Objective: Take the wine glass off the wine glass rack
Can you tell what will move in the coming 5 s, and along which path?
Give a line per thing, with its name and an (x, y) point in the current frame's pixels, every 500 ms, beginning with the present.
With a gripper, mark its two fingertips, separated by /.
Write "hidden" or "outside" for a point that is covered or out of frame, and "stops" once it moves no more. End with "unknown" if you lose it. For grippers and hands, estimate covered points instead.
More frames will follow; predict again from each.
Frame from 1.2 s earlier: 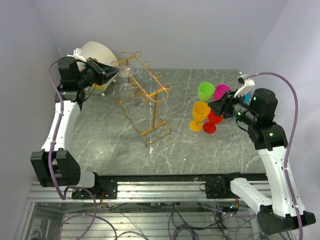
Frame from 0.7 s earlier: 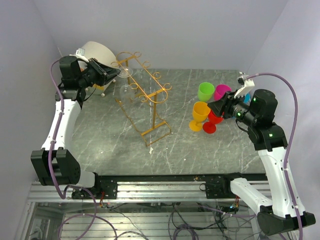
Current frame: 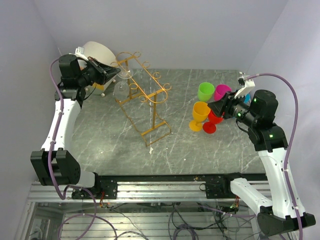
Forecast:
clear wine glass: (123, 84) (121, 84) (120, 84) (117, 85) (117, 83) (116, 85) (118, 86) (120, 87) (121, 91) (122, 93) (131, 97)
robot's left gripper: (120, 70)/(120, 70) (119, 71)/(119, 71) (114, 70)/(114, 70) (111, 69)/(111, 69) (108, 68)/(108, 68) (101, 78)/(101, 78) (98, 78)/(98, 78) (92, 84)/(92, 84) (92, 91)/(92, 91) (93, 93)/(93, 93) (90, 90)/(90, 90)
robot's right gripper: (209, 104)/(214, 103) (209, 104)/(214, 103) (209, 103)/(214, 102) (208, 104)/(214, 103) (204, 105)/(209, 104) (194, 104)/(195, 100) (169, 102)/(165, 95) (161, 94)/(154, 87) (149, 90)/(140, 86) (142, 96)/(136, 94) (150, 101)/(149, 100)

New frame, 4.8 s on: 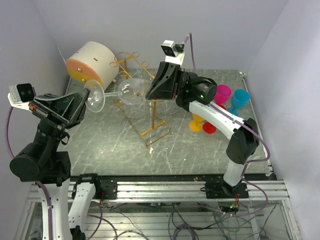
clear wine glass: (124, 92) (143, 103) (225, 69) (244, 100) hidden (253, 100) (247, 114) (238, 119) (236, 117) (234, 115) (234, 115)
robot's left gripper: (88, 88)/(88, 88) (99, 90)/(97, 90) (94, 80)/(95, 79) (91, 98)/(94, 96) (91, 116)/(93, 115) (90, 123)/(92, 122) (93, 126)/(95, 125) stops
robot's right gripper: (145, 96)/(144, 95) (165, 111)/(164, 109) (234, 80)/(235, 79) (246, 102)/(247, 102) (234, 97)/(236, 97) (249, 85)/(251, 85) (245, 109)/(247, 110) (236, 115)/(237, 115) (231, 114)/(232, 115) (228, 108)/(237, 112) (223, 93)/(239, 99)

